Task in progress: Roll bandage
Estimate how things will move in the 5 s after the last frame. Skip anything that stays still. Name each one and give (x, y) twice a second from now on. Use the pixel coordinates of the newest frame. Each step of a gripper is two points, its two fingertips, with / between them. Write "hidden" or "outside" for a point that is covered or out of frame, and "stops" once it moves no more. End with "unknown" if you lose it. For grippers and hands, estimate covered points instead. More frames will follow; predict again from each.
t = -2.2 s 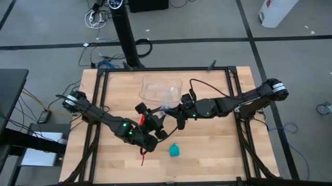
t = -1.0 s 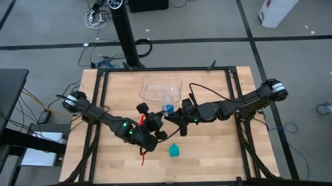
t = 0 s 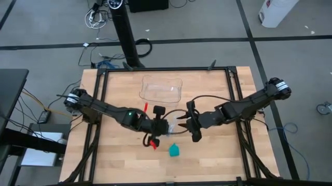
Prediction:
clear plastic bag: (171, 127) (176, 128) (177, 129) (177, 129) (181, 129) (188, 130) (181, 130) (176, 129) (172, 122) (169, 119) (167, 119)
blue bandage roll: (168, 132) (176, 131) (179, 131) (179, 131) (181, 131) (188, 132) (181, 131) (176, 130) (173, 122) (169, 119) (167, 120)
robot's left gripper: (168, 126)/(168, 126) (173, 126)/(173, 126) (176, 126)/(176, 126) (177, 126)/(177, 126) (179, 118)/(179, 122) (174, 124)/(174, 129) (164, 119)/(166, 124) (159, 116)/(161, 120) (161, 115)/(163, 121) (162, 114)/(164, 120) (162, 112)/(163, 115)
robot's right gripper: (178, 124)/(177, 118) (182, 121)/(182, 117) (186, 122)/(185, 122) (185, 123)/(184, 120) (189, 120)/(189, 120) (196, 118)/(196, 118) (191, 121)/(191, 121) (184, 121)/(184, 121) (181, 116)/(181, 116) (178, 115)/(178, 115) (177, 118)/(177, 118)

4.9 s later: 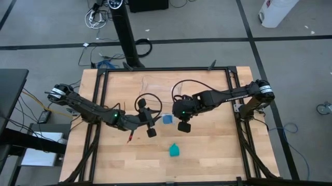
clear plastic bag: (168, 118) (167, 120) (167, 120) (166, 120) (166, 120) (165, 120) (167, 123) (167, 125) stops
blue bandage roll: (167, 119) (167, 122) (167, 123) (166, 122) (167, 122) (164, 121) (167, 124) (167, 126) stops
robot's left gripper: (162, 111)/(163, 115) (163, 114)/(163, 115) (163, 115)/(163, 115) (163, 114)/(163, 114) (163, 114)/(163, 114) (162, 115)/(162, 115) (161, 118)/(161, 118) (159, 121)/(159, 121) (160, 122)/(160, 122) stops
robot's right gripper: (177, 117)/(177, 117) (175, 118)/(175, 115) (165, 118)/(165, 114) (162, 116)/(162, 113) (165, 114)/(165, 114) (177, 117)/(177, 117) (183, 121)/(183, 121) (184, 123)/(183, 121) (176, 126)/(176, 122) (172, 126)/(171, 122) (169, 129)/(167, 125)

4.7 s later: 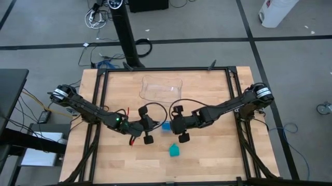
robot's left gripper: (160, 123)/(160, 123) (161, 123)/(161, 125) (164, 121)/(165, 128) (168, 118)/(169, 124) (166, 117)/(168, 123) (168, 120)/(170, 125) (167, 119)/(168, 123) (167, 117)/(169, 122) (164, 116)/(165, 121) (165, 123)/(165, 123) (164, 117)/(164, 117)

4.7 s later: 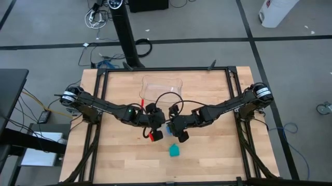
clear plastic bag: (169, 128) (169, 128) (168, 127) (168, 127) (169, 127) (169, 129) (169, 131) (170, 120) (170, 118) (173, 124) (175, 126)
blue bandage roll: (170, 130) (169, 129) (169, 128) (168, 127) (169, 127) (169, 131) (170, 133) (170, 118) (170, 117) (172, 123) (175, 123)
robot's right gripper: (167, 125)/(167, 125) (170, 125)/(170, 123) (167, 124)/(166, 121) (170, 130)/(170, 128) (169, 129)/(169, 128) (167, 128)/(167, 128) (167, 128)/(167, 128) (170, 129)/(170, 127) (170, 129)/(170, 126) (177, 137)/(176, 135) (178, 139)/(177, 137)

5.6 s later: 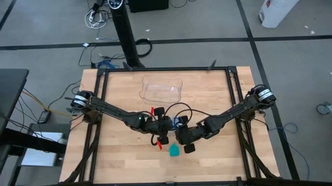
teal bandage roll: (174, 150) (174, 150) (174, 150) (174, 150) (174, 150) (175, 144) (177, 135) (178, 128) stops
robot's right gripper: (176, 137)/(175, 133) (178, 146)/(176, 139) (177, 158)/(176, 151) (176, 156)/(175, 147) (176, 156)/(175, 145) (177, 151)/(176, 147) (181, 142)/(181, 137) (180, 133)/(180, 128) (181, 133)/(181, 129) (181, 134)/(181, 130) (179, 135)/(180, 130)

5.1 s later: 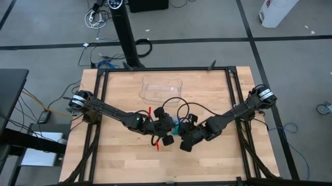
clear plastic bag: (175, 125) (174, 123) (175, 125) (176, 127) (178, 129) (178, 131) (178, 129) (178, 130) stops
blue bandage roll: (174, 121) (173, 119) (174, 121) (175, 124) (176, 127) (177, 130) (177, 129) (176, 131) (176, 136) (174, 131) (172, 130)
teal bandage roll: (176, 129) (176, 121) (176, 122) (176, 123) (177, 127) (177, 131) (178, 129) (179, 129) (179, 132) (176, 129) (175, 130)
robot's right gripper: (179, 133)/(180, 129) (179, 126)/(181, 123) (178, 122)/(179, 120) (179, 129)/(180, 126) (183, 136)/(184, 127) (184, 136)/(183, 129) (184, 132)/(184, 132) (181, 128)/(181, 128) (179, 126)/(179, 126) (180, 129)/(180, 128) (183, 131)/(182, 129)

